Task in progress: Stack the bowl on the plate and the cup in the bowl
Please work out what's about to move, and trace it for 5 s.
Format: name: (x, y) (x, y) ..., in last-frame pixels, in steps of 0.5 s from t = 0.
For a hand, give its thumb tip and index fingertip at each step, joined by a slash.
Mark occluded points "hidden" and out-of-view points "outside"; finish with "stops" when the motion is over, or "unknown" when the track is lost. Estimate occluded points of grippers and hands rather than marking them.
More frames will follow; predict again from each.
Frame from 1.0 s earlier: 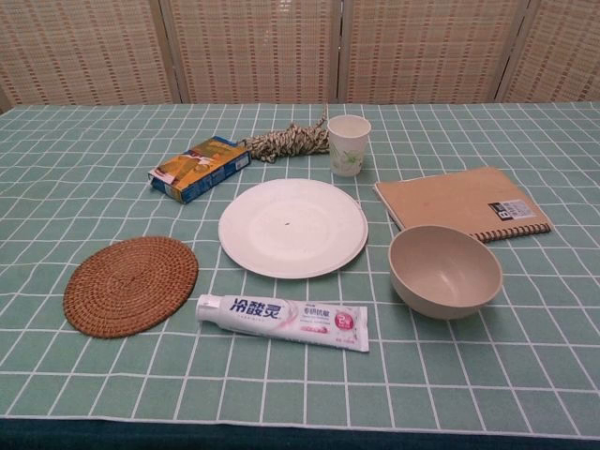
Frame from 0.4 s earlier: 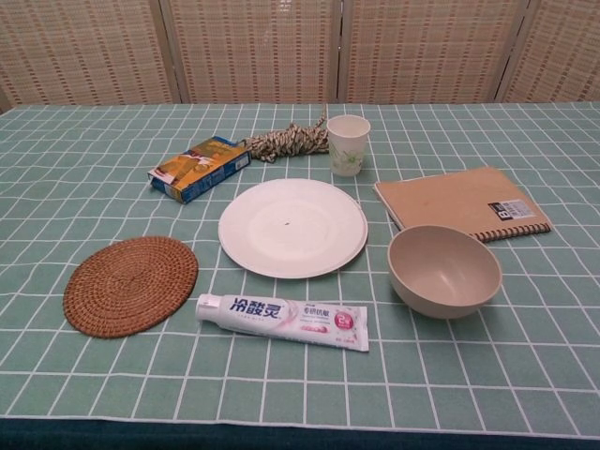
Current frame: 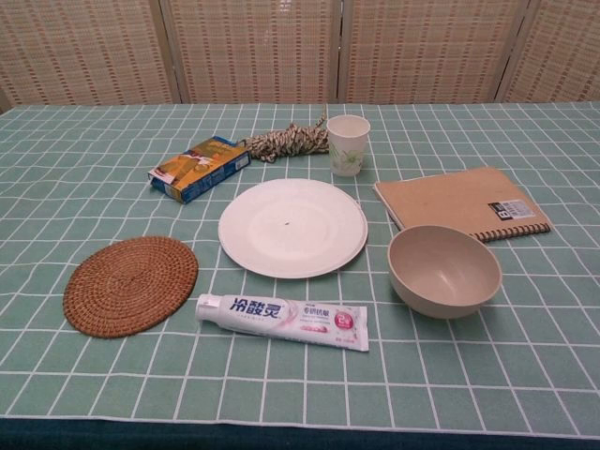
beige bowl: (444, 272) (444, 272) (444, 272) (447, 263) (428, 223) (358, 186) (303, 196) (292, 207) stops
five-fingered robot hand: outside (544, 292)/(488, 246) (508, 311)/(473, 281) (486, 307)/(480, 290) (454, 268)/(456, 253) (381, 222)/(381, 206) (327, 223)/(315, 206) (322, 224)/(284, 201) (367, 147)/(323, 112) (373, 147)/(331, 97) (363, 153)/(330, 107)

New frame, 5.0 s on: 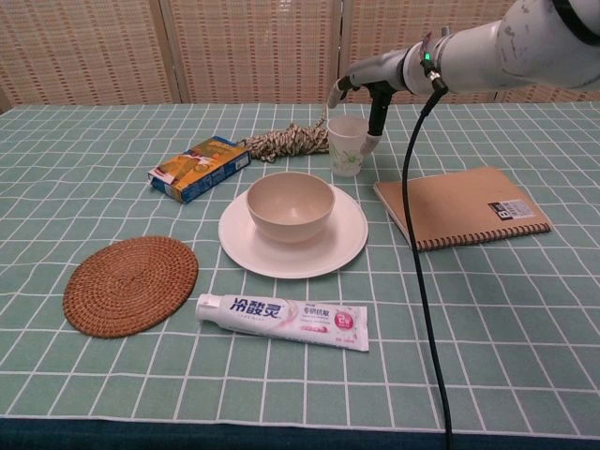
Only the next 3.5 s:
white paper cup with leaf print: (348, 145) (348, 146) (344, 141) (327, 121) (313, 159) (294, 189) (290, 195) (291, 195)
five-fingered robot hand: (363, 153)/(330, 107) (348, 157)/(327, 120) (338, 143)/(327, 112) (327, 123)/(306, 91) (315, 163)/(288, 143) (299, 191)/(242, 146) (337, 151)/(283, 100) (509, 137)/(459, 72)

